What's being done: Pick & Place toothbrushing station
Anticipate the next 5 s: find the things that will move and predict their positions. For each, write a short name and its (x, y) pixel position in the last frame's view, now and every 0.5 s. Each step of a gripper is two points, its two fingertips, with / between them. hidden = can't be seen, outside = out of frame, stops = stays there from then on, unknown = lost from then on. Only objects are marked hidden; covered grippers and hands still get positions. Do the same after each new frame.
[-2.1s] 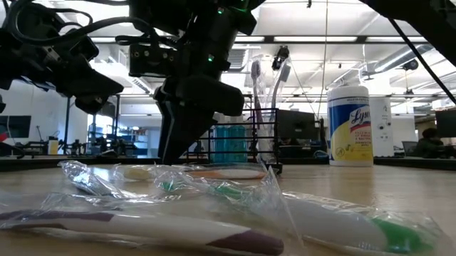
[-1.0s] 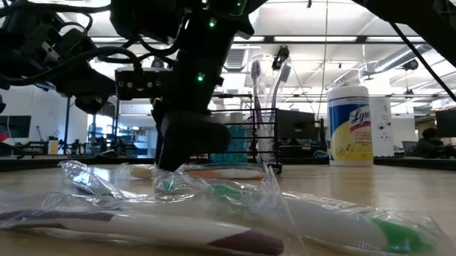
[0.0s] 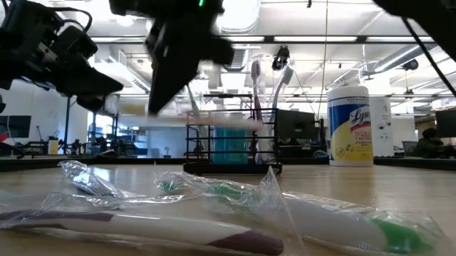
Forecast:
orange wrapped toothbrush: (189, 119) (234, 4) (226, 7) (202, 10) (182, 18) (178, 22) (177, 23) (176, 26) (177, 32) (179, 37) (189, 63)
robot's left gripper: (119, 86)/(118, 85) (110, 51)/(109, 51) (103, 24)/(101, 24) (120, 12)/outside (159, 7)/outside (178, 4)/outside outside outside outside (173, 7)/(172, 6) (190, 41)/(189, 41)
robot's right gripper: (155, 110)/(155, 110) outside outside outside outside outside outside outside outside outside (303, 12)/(303, 12)

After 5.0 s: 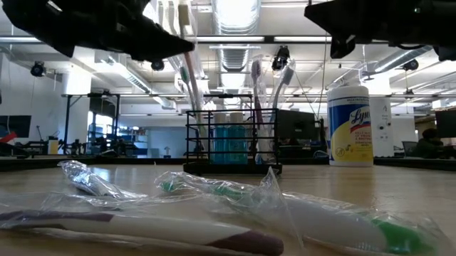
orange wrapped toothbrush: (189, 63) (197, 92) (199, 108) stops
robot's left gripper: (190, 41)/(189, 41) (201, 76)/(201, 76) (202, 90)/(201, 89) (202, 78)/(198, 74) (161, 43)/(143, 29) (108, 36)/(107, 35) (98, 57)/(98, 56) (98, 59)/(98, 59) stops
robot's right gripper: (303, 12)/(303, 12) (303, 12)/(303, 12) (303, 12)/(303, 12) (303, 12)/(303, 12) (303, 12)/(303, 12) (303, 12)/(303, 12) (303, 13)/(303, 13) (303, 13)/(303, 14) (293, 31)/(293, 32) (272, 44)/(272, 44) (227, 62)/(227, 62)

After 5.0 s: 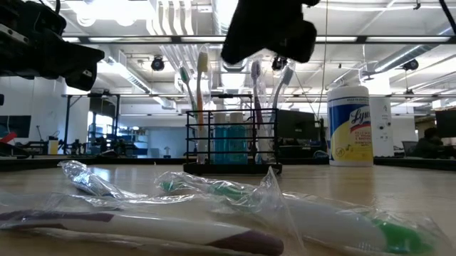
green and white wrapped toothbrush: (296, 213) (296, 213) (296, 213) (299, 212) (309, 201) (307, 149) (311, 60) (329, 8) (356, 10) (335, 9) (281, 11)
robot's left gripper: (98, 60)/(97, 60) (97, 60)/(97, 59) (97, 58)/(97, 58) (97, 58)/(97, 57) (97, 58)/(97, 58) (98, 57)/(97, 56) (98, 57)/(98, 56) (99, 56)/(98, 56) (102, 53)/(101, 53) (105, 51)/(105, 51) (106, 52)/(105, 52)
robot's right gripper: (227, 62)/(227, 62) (203, 113)/(218, 124) (187, 112)/(224, 132) (192, 193)/(232, 197) (234, 208)/(249, 201) (253, 132)/(254, 132) outside outside outside outside outside

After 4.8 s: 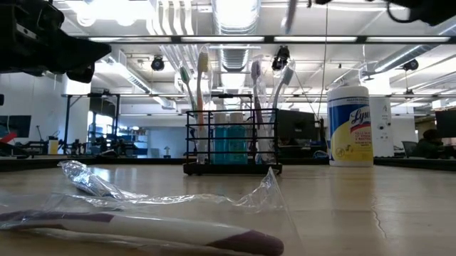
green and white wrapped toothbrush: (293, 4) (264, 21) (270, 54) (264, 86) (261, 102) (263, 106) (265, 106) (267, 105) (269, 106) stops
purple wrapped toothbrush with pale bristles: (258, 110) (258, 110) (259, 111) (258, 111) (258, 111) (258, 109) (257, 104) (257, 99) (257, 107) (257, 111) (256, 111)
robot's right gripper: outside outside/(263, 0) (270, 38)/(269, 39) (252, 68)/(253, 68) (254, 83)/(255, 83) (255, 102)/(255, 102) (252, 92)/(256, 96) (251, 41)/(256, 48) (246, 75)/(251, 81) (246, 62)/(250, 68) (259, 53)/(262, 59)

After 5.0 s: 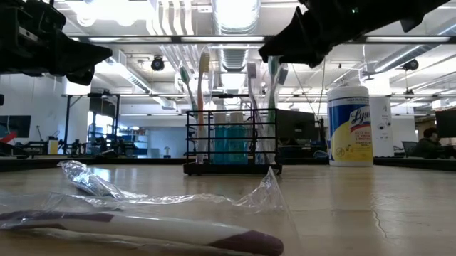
blue wrapped toothbrush: (100, 185) (100, 185) (100, 185) (100, 185) (98, 184) (98, 183) (98, 182) (145, 122) (204, 46) (227, 7) (199, 23)
robot's left gripper: (107, 56)/(106, 55) (107, 55)/(106, 55) (107, 57)/(106, 57) (106, 62)/(105, 62) (103, 63)/(103, 62) (103, 63)/(102, 63) (103, 64)/(102, 63) (101, 63)/(100, 62) (100, 60)/(99, 60) (100, 52)/(100, 52) (92, 26)/(91, 25)
robot's right gripper: (259, 53)/(262, 59) (248, 3)/(251, 11) (175, 6)/(183, 19) (95, 82)/(116, 93) (96, 171)/(124, 173) (86, 177)/(118, 178) (110, 200)/(119, 199) (137, 63)/(140, 63) outside (200, 9)/(200, 10) (193, 21)/(194, 22)

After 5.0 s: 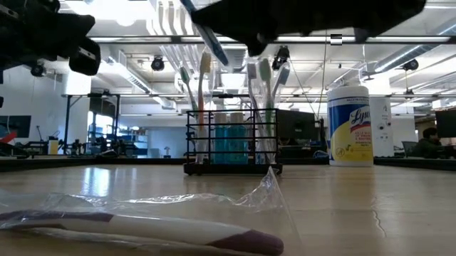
blue wrapped toothbrush: (199, 23) (184, 11) (184, 4) (191, 9) (190, 10) (184, 12) (164, 20) (173, 37) (188, 66) (192, 84) (194, 93)
robot's left gripper: (92, 26)/(91, 25) (123, 1)/outside outside (173, 1)/outside (184, 4)/outside outside outside (177, 23)/(177, 23) (193, 58)/(193, 58) (202, 87)/(202, 88) (207, 104)/(207, 104)
robot's right gripper: (193, 21)/(194, 22) (175, 5)/(176, 6) outside (188, 5)/(189, 5) (193, 12)/(194, 12) (191, 14)/(196, 14) outside outside outside outside outside

